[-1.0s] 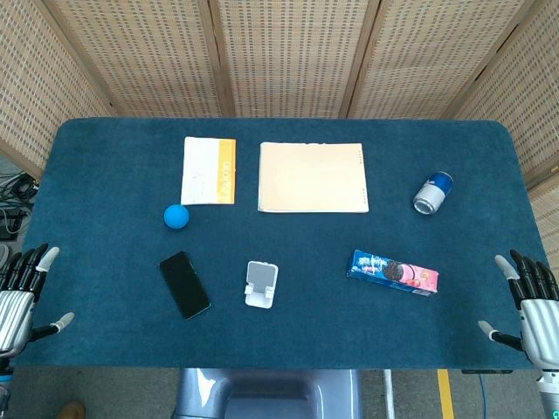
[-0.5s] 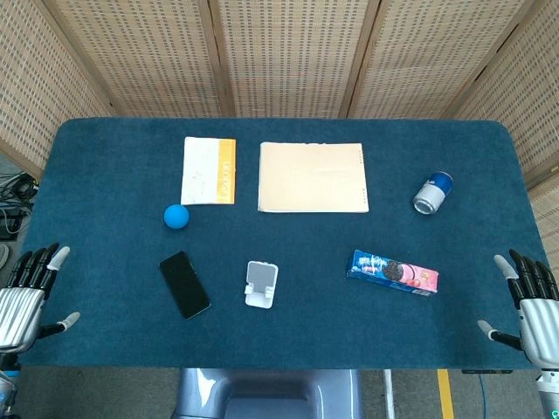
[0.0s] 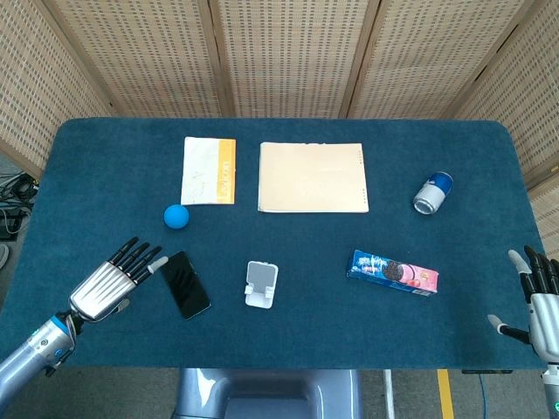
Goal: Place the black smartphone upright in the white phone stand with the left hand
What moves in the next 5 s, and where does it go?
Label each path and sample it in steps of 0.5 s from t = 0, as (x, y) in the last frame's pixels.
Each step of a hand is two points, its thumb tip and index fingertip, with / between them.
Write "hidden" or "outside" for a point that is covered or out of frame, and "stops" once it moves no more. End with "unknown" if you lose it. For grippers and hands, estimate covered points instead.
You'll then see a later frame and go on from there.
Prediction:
black smartphone: (184, 285) (184, 285) (184, 285) (184, 285) (183, 285) (179, 271) (196, 247) (252, 261) (255, 260) (259, 262) (259, 266)
left robot hand: (128, 302)/(167, 258) (158, 301)/(202, 279) (169, 298)/(212, 283) (174, 295)/(218, 285) (175, 295)/(210, 286) (171, 282)/(203, 274) (183, 258)/(218, 265) (236, 265)/(270, 266) (239, 261)/(272, 269) (243, 263)/(275, 271) (244, 266)/(277, 269)
right robot hand: (489, 317)/(510, 251) (488, 315)/(507, 251) (487, 313)/(507, 250) (489, 313)/(508, 249) (488, 312)/(507, 249) (487, 314)/(507, 251) (488, 316)/(508, 251) (494, 316)/(518, 251) (498, 316)/(522, 251) stops

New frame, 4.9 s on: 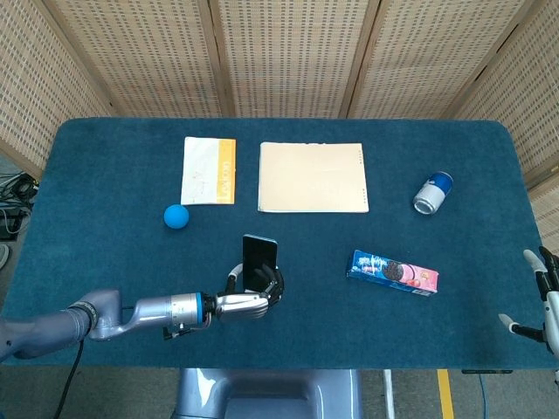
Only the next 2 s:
left robot hand: (244, 265)/(277, 269) (243, 269)/(276, 269) (239, 268)/(291, 280) (221, 261)/(273, 278) (172, 249)/(193, 204)

